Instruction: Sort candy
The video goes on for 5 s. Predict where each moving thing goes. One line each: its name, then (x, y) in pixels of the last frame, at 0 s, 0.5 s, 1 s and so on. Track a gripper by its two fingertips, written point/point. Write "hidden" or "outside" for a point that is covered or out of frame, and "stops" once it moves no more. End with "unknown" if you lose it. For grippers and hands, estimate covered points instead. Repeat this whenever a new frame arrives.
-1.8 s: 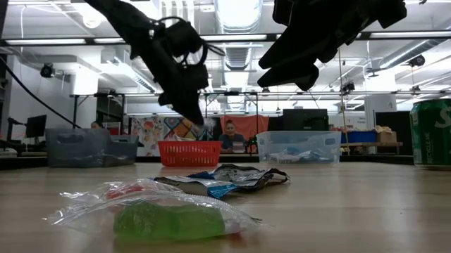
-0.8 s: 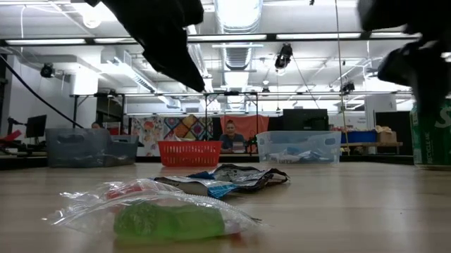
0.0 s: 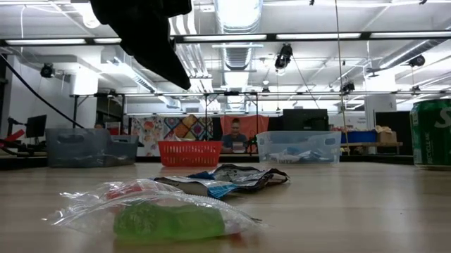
white and blue Hershey's wrapper: hidden hidden hidden hidden (373, 171) (373, 171) (373, 171) (358, 164) (336, 126) (310, 116) (300, 123)
robot's left gripper: (187, 86)/(186, 83) (185, 94)/(185, 92) (188, 91)/(189, 90) (195, 84)/(197, 82) (198, 81)/(201, 78) (198, 81)/(200, 77) (197, 82)/(200, 79) (198, 81)/(201, 77) (197, 81)/(199, 77) (158, 97)/(159, 93) (147, 99)/(149, 93)
robot's right gripper: outside outside outside (428, 121)/(428, 121) (341, 91)/(341, 91) (354, 124)/(356, 125) (373, 165)/(378, 160) (372, 188)/(375, 185) (350, 132)/(350, 132) (298, 95)/(299, 95) (303, 113)/(311, 114)

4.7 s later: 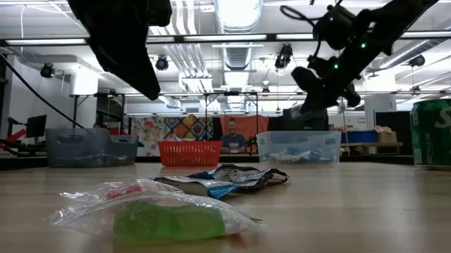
white and blue Hershey's wrapper: (300, 112) (300, 131) (300, 149) (300, 153) stops
brown chocolate bar wrapper: hidden hidden hidden hidden hidden hidden hidden (159, 21) (181, 34) (172, 65) (137, 95)
robot's left gripper: (155, 97)/(156, 93) (115, 107)/(118, 99) outside outside outside outside (55, 62)/(55, 62) (152, 20)/(152, 20) (185, 38)/(185, 38) (185, 66)/(185, 66) (136, 94)/(136, 94)
robot's right gripper: (303, 109)/(305, 110) (300, 112)/(310, 114) (287, 100)/(297, 104) (281, 91)/(292, 96) (280, 89)/(290, 95) (275, 76)/(284, 83) (278, 50)/(282, 61) (273, 59)/(279, 69) (268, 84)/(274, 91) (271, 82)/(275, 87) (270, 81)/(274, 87)

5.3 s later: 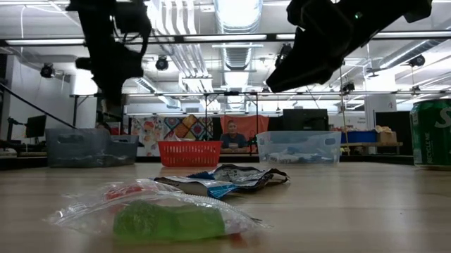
crumpled silver and blue wrapper: (234, 176) (234, 176) (234, 176) (234, 176) (229, 176) (216, 171) (208, 169) (204, 170) stops
crumpled dark brown wrapper: (255, 177) (255, 177) (255, 177) (255, 177) (250, 178) (241, 177) (234, 173) (230, 171) stops
robot's left gripper: (118, 103)/(119, 103) (98, 119)/(103, 121) (119, 103)/(127, 103) (147, 53)/(149, 45) (152, 78)/(153, 73) (154, 73)/(156, 68) (154, 73)/(156, 68) (155, 73)/(157, 68) (155, 73)/(156, 68) (157, 71)/(157, 67) (157, 70)/(158, 66)
robot's right gripper: (270, 84)/(274, 89) (269, 82)/(275, 90) (267, 69)/(270, 84) (273, 135)/(271, 140) (260, 166)/(255, 158) (239, 188)/(240, 183) (228, 168)/(228, 168) (227, 157)/(227, 157) (230, 142)/(230, 142) (252, 138)/(252, 138) (234, 127)/(234, 127)

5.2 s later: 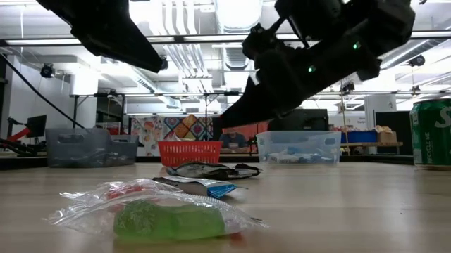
crumpled silver and blue wrapper: (204, 170) (204, 170) (200, 161) (196, 153) (192, 144) (267, 128) (291, 140) (287, 154) stops
crumpled dark brown wrapper: (230, 171) (230, 171) (226, 172) (223, 172) stops
robot's left gripper: (159, 69)/(160, 65) (161, 80)/(163, 78) (165, 84)/(167, 83) (167, 81)/(170, 79) (168, 79)/(171, 77) (177, 66)/(179, 63) (181, 63)/(184, 61) (184, 61)/(189, 57) (189, 92)/(197, 85) (193, 124)/(203, 123) (221, 153)/(235, 160)
robot's right gripper: (218, 125)/(219, 125) (215, 136)/(220, 135) (205, 165)/(211, 160) (191, 175)/(195, 171) (195, 142)/(195, 141) (287, 104)/(287, 104) (298, 121)/(303, 120) (283, 101)/(291, 103) (305, 61)/(311, 75) (337, 47)/(342, 68) (337, 51)/(342, 70)

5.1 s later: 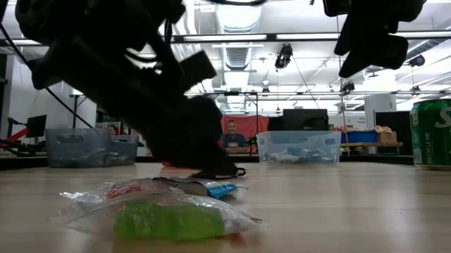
crumpled dark brown wrapper: (219, 173) (211, 164) (116, 100) (102, 125) (100, 132) (95, 150) hidden hidden hidden hidden hidden
robot's left gripper: (220, 160)/(234, 168) (215, 163)/(216, 164) (124, 100)/(124, 100) (106, 126)/(106, 126) (102, 131)/(102, 132) (101, 130)/(104, 133) (106, 126)/(110, 129) (107, 125)/(111, 128) (108, 113)/(112, 115) (109, 96)/(114, 97) (111, 89)/(114, 88)
robot's right gripper: (340, 54)/(344, 73) (345, 87)/(348, 100) (324, 94)/(328, 105) (322, 93)/(325, 104) (320, 93)/(323, 103) (319, 91)/(321, 102) (327, 78)/(334, 96) (359, 64)/(364, 89) (377, 54)/(370, 80) (384, 54)/(373, 80) (338, 46)/(331, 66)

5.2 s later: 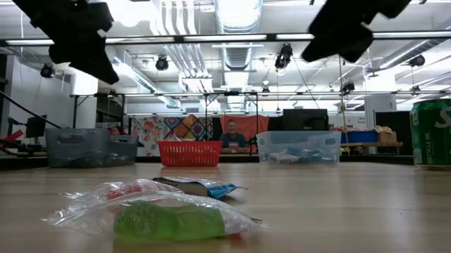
orange gummy in clear wrapper: hidden hidden hidden hidden hidden (313, 91) (211, 79) (202, 111) (200, 134) hidden hidden
robot's left gripper: (113, 83)/(117, 81) (125, 72)/(127, 69) (134, 70)/(135, 67) (145, 76)/(146, 75) (143, 78)/(143, 78) (126, 75)/(123, 75) (108, 81)/(103, 81) (123, 68)/(121, 69) (125, 68)/(125, 67) (134, 83)/(133, 80) (169, 124)/(157, 131)
robot's right gripper: (313, 38)/(307, 58) (348, 96)/(337, 113) outside/(429, 146) outside outside (290, 96)/(290, 96) (215, 91)/(215, 91) (201, 116)/(203, 117) (198, 120)/(207, 122) (223, 97)/(232, 100) (252, 61)/(252, 72)

